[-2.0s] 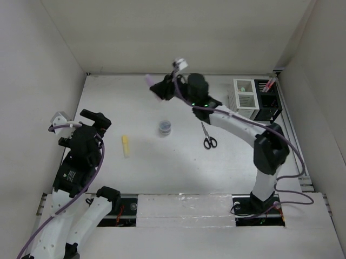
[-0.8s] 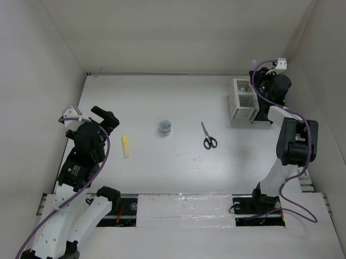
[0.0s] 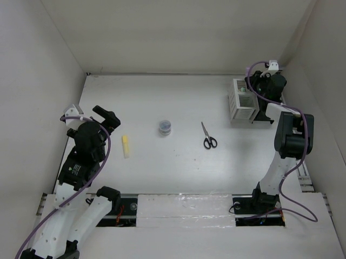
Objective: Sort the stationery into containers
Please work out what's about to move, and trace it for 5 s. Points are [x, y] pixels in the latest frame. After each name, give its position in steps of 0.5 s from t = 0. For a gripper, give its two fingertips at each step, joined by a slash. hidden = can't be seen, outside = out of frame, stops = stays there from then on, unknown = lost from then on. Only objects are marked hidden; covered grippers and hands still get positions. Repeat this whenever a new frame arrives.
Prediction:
yellow highlighter: [125, 146] [125, 146] [125, 146] [125, 146] [125, 146] [125, 146] [125, 146] [125, 146] hidden [139, 113] [148, 113]
robot's left gripper: [94, 126]/[112, 112] [95, 126]/[112, 112] [95, 126]/[113, 112] [96, 126]/[114, 112] [107, 138]/[123, 126] [118, 146]/[132, 136] [122, 156]/[134, 147] [124, 152]/[128, 148] [131, 148]/[133, 146] [138, 124]/[141, 123] [154, 124]/[157, 125]
robot's right gripper: [246, 78]/[249, 78] [246, 80]/[249, 80] [241, 83]/[252, 81] [235, 69]/[252, 65] [206, 91]/[225, 85] [198, 115]/[215, 106] [199, 116]/[216, 107] [200, 117]/[217, 107] [200, 111]/[216, 103] [184, 114]/[195, 110] [154, 114]/[164, 109]

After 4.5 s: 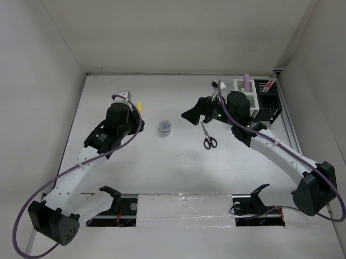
yellow highlighter: [139, 113] [148, 113] [157, 114] [204, 87] [233, 71] hidden hidden hidden hidden hidden hidden
robot's left gripper: [140, 123]/[143, 122] [154, 124]/[157, 125] [155, 124]/[158, 125] [143, 123]/[161, 130] stops
robot's right gripper: [181, 115]/[192, 110] [153, 113]/[164, 109] [150, 111]/[151, 110] [206, 72]/[209, 71] [240, 64]/[244, 63] [246, 66]/[250, 66] [239, 71]/[243, 71] [242, 72]/[245, 72] [244, 74]/[248, 74] [243, 75]/[246, 75] [237, 73]/[254, 71]

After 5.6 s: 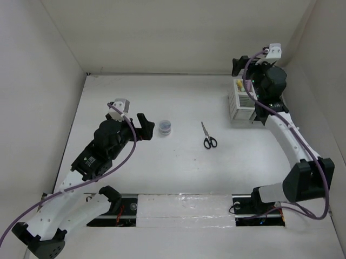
robot's left gripper: [132, 122]/[153, 123] [125, 126]/[146, 121] [118, 123]/[139, 115] [126, 125]/[147, 119] [128, 126]/[149, 120] [129, 126]/[150, 121] [146, 129]/[166, 125] [191, 127]/[210, 126] [196, 142]/[214, 140] [191, 146]/[206, 144] [195, 144]/[201, 143]
robot's right gripper: [234, 59]/[254, 58] [217, 95]/[238, 93] [206, 114]/[225, 113] [213, 124]/[231, 124] [217, 136]/[229, 136] [216, 144]/[226, 143] [216, 130]/[233, 130] [246, 110]/[266, 115] [242, 119]/[262, 123] stops

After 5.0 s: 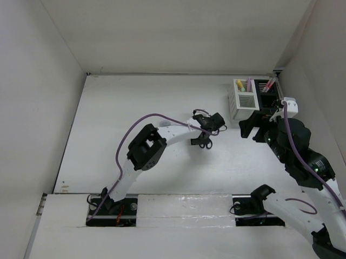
black-handled scissors: [205, 137] [195, 138] [190, 124] [195, 121] [198, 121] [205, 116] hidden hidden hidden hidden hidden
robot's left gripper: [195, 144]/[200, 143] [194, 144]/[195, 144] [181, 134]/[182, 134] [186, 130]/[187, 130] [189, 130]/[190, 130] [185, 130]/[191, 131] [155, 126]/[178, 123] [136, 133]/[159, 129] stops
robot's right gripper: [240, 121]/[260, 123] [237, 121]/[256, 122] [221, 116]/[236, 115] [206, 115]/[215, 110] [197, 118]/[203, 113] [195, 111]/[195, 111] [247, 82]/[247, 82] [290, 81]/[290, 81] [291, 84]/[291, 84] [286, 85]/[286, 85] [270, 72]/[287, 83]

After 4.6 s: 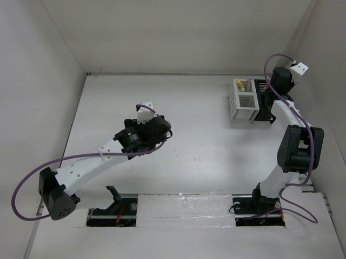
small clear jar of clips: [165, 127] [165, 127] [165, 127] [165, 127] [165, 127] [166, 126] [187, 106] [249, 87] [250, 96] [247, 101] [246, 104]
robot's left gripper: [136, 134]/[158, 131] [136, 134]/[159, 132] [108, 125]/[126, 112] [100, 129]/[118, 116] [102, 127]/[121, 115] [103, 126]/[122, 115] [103, 127]/[122, 115] [105, 126]/[124, 115] stops
robot's right gripper: [285, 85]/[286, 86] [267, 68]/[284, 78] [187, 95]/[205, 92] [161, 127]/[175, 119] [158, 131]/[171, 123] [158, 129]/[167, 123] [178, 101]/[189, 97] [255, 85]/[267, 88] [245, 94]/[257, 96] [242, 95]/[253, 97] [230, 84]/[249, 85]

